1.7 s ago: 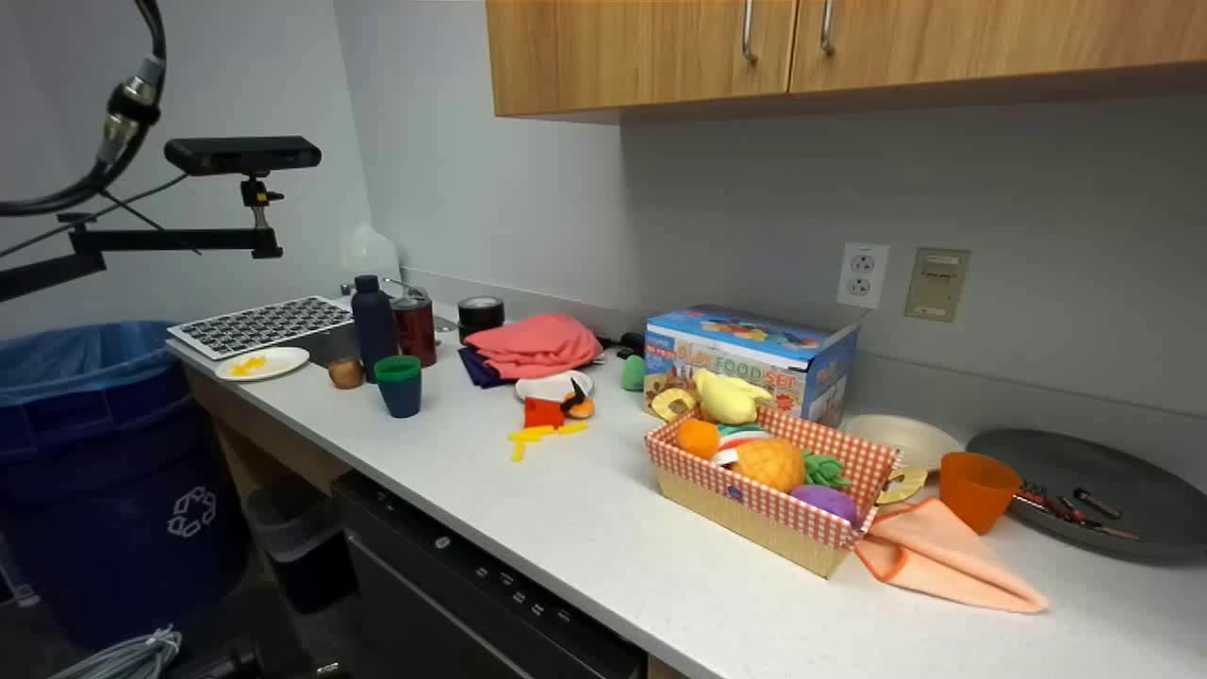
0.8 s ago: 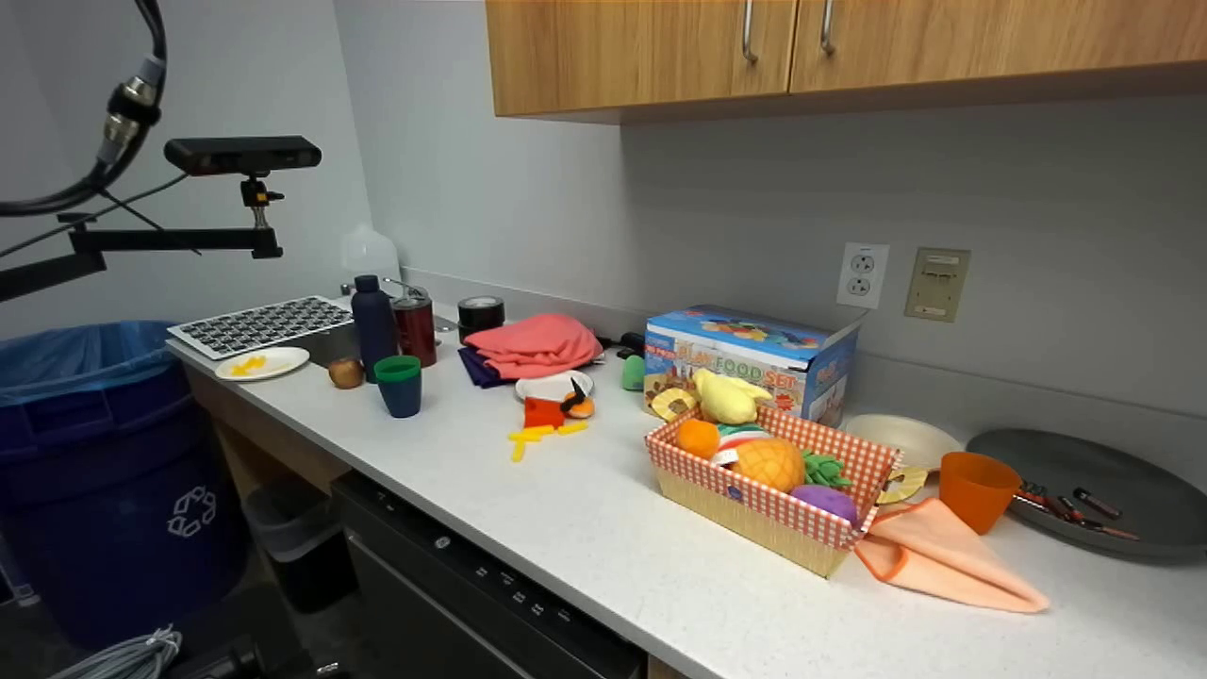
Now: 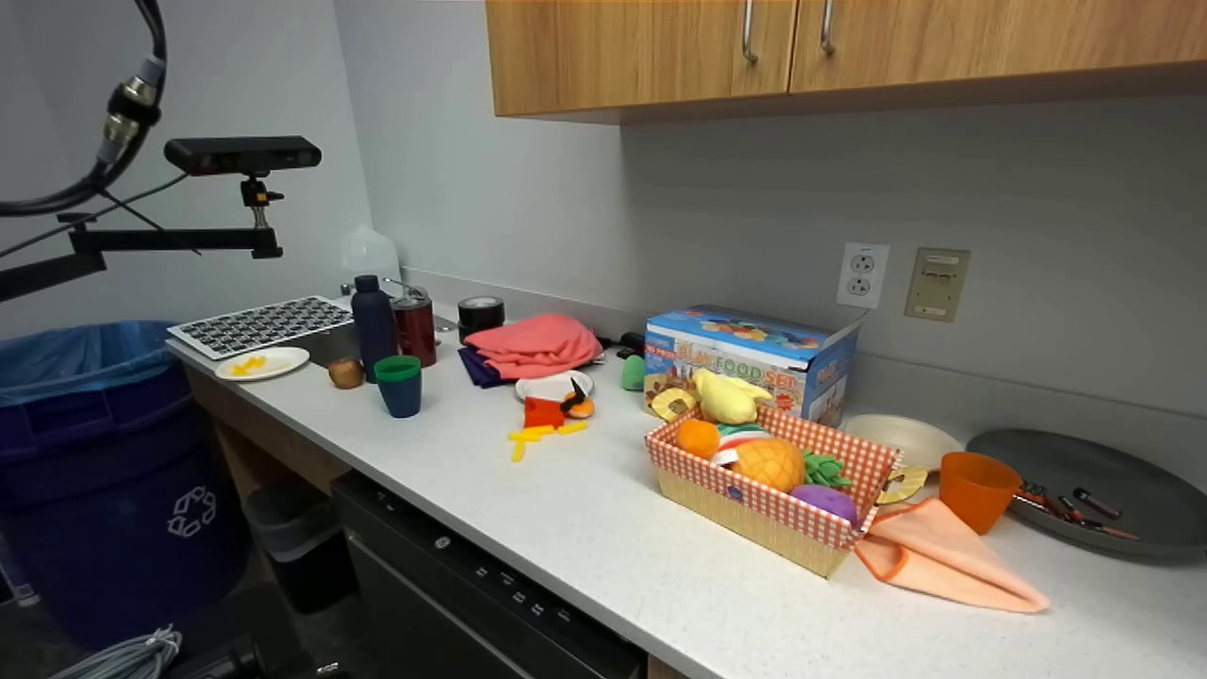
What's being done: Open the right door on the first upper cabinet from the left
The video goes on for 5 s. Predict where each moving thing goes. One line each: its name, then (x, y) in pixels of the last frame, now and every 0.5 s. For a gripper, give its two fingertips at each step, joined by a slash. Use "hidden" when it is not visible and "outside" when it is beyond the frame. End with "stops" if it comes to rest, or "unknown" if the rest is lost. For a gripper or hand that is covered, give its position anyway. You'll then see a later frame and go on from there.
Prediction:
black two-finger gripper: outside outside outside outside outside outside outside outside outside (617, 17)/(631, 6) (684, 42)/(709, 23)

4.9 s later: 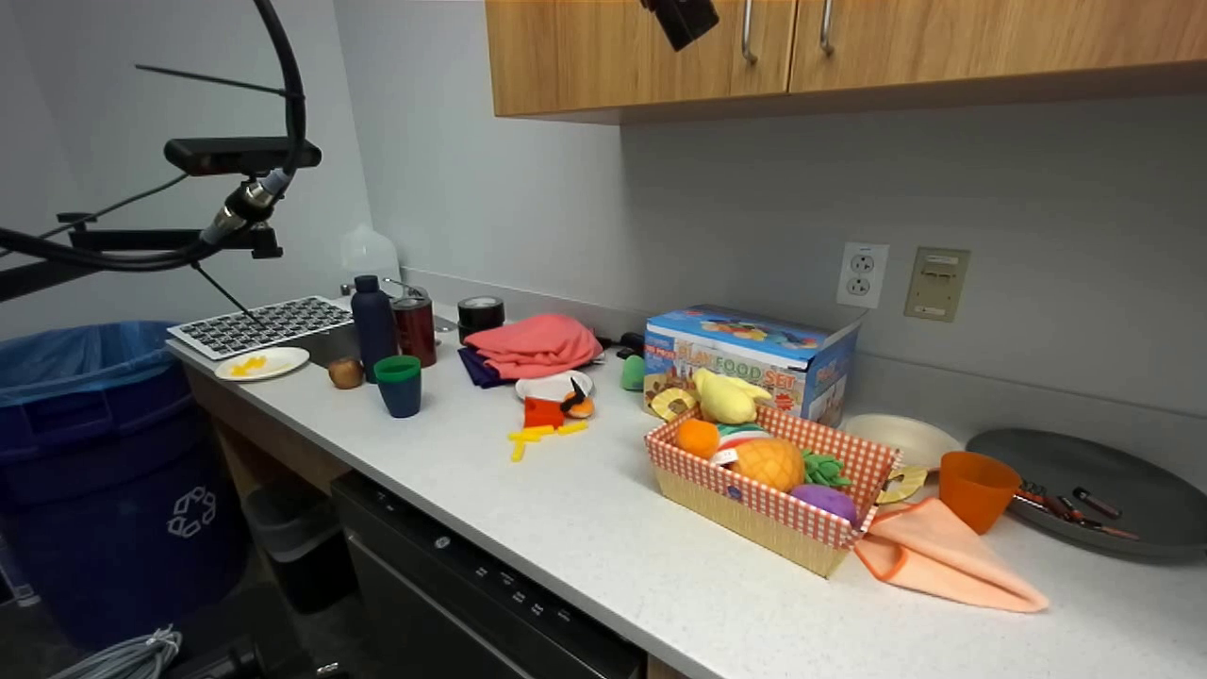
black two-finger gripper: (683, 43)/(707, 25) (692, 36)/(722, 17) (701, 29)/(737, 9) (715, 20)/(755, 2) (730, 13)/(769, 0) (731, 16)/(773, 0) (732, 23)/(781, 4) (736, 41)/(787, 23) (747, 54)/(800, 38) (781, 37)/(839, 21) (816, 26)/(878, 9)

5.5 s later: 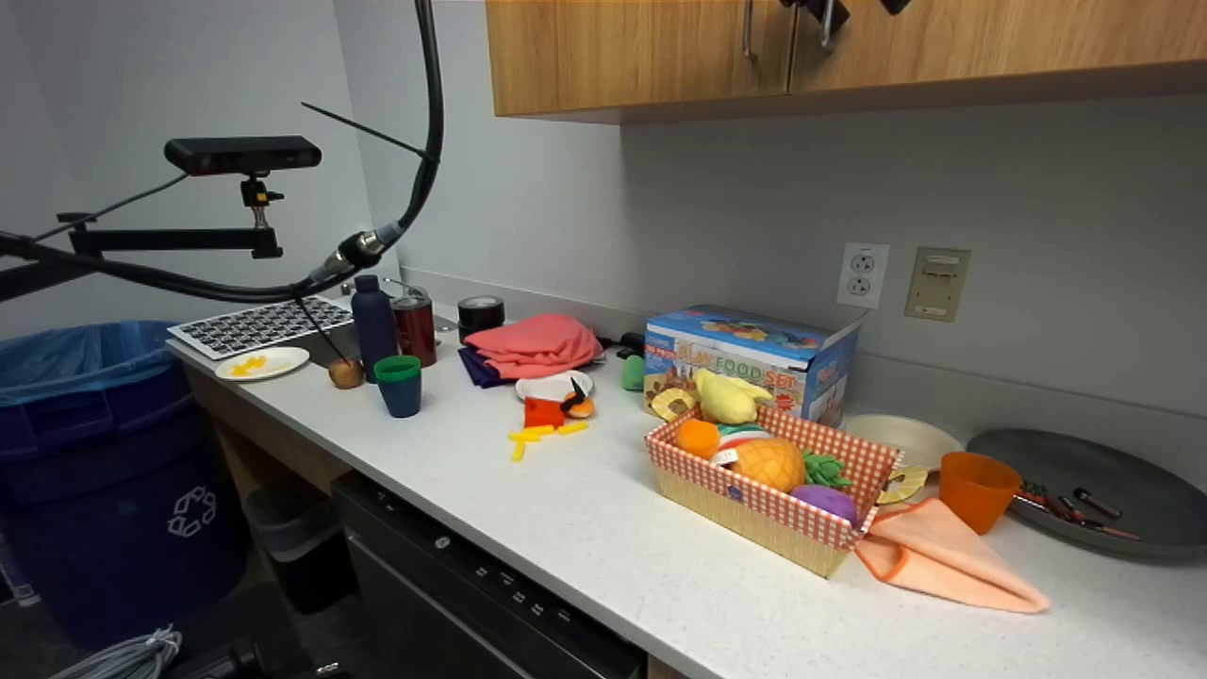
black two-finger gripper: (835, 25)/(900, 8) (835, 19)/(898, 0) (834, 17)/(899, 0) (832, 9)/(897, 0) (825, 6)/(893, 13) (820, 5)/(883, 30) (820, 3)/(883, 37) outside outside outside outside

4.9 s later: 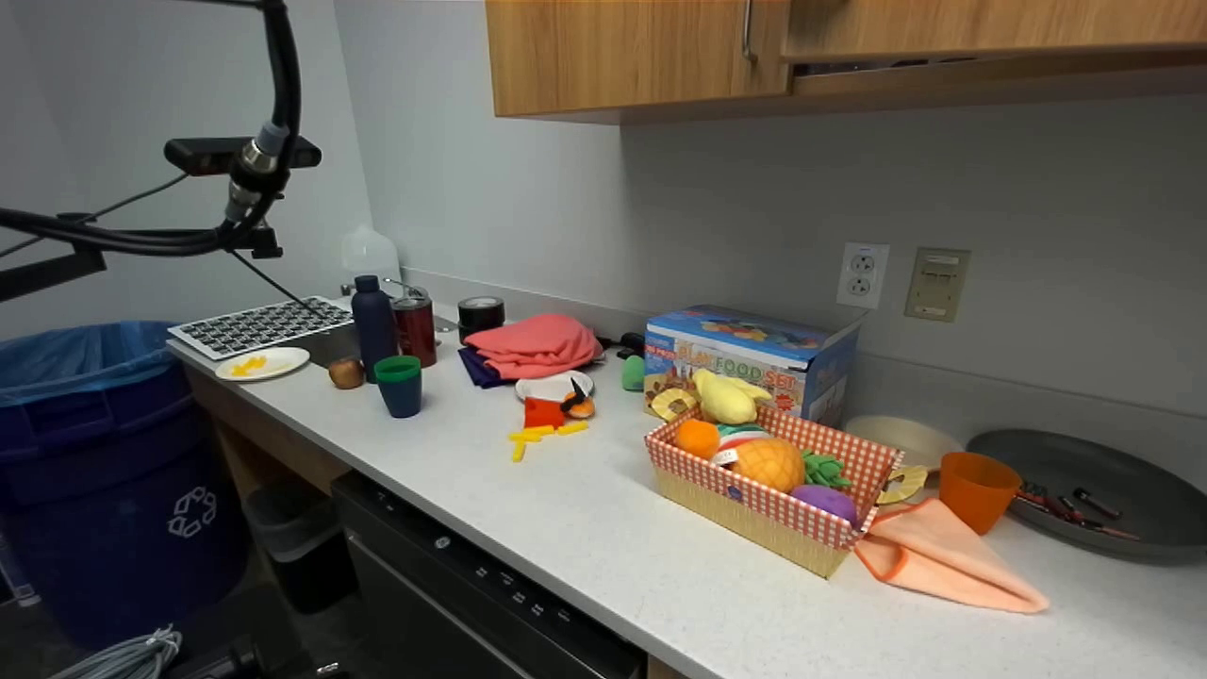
black two-finger gripper: outside (805, 40)/(866, 65) (778, 95)/(846, 130) (743, 120)/(828, 150) (716, 84)/(799, 102) (689, 49)/(770, 54) (670, 23)/(749, 19) outside outside outside outside

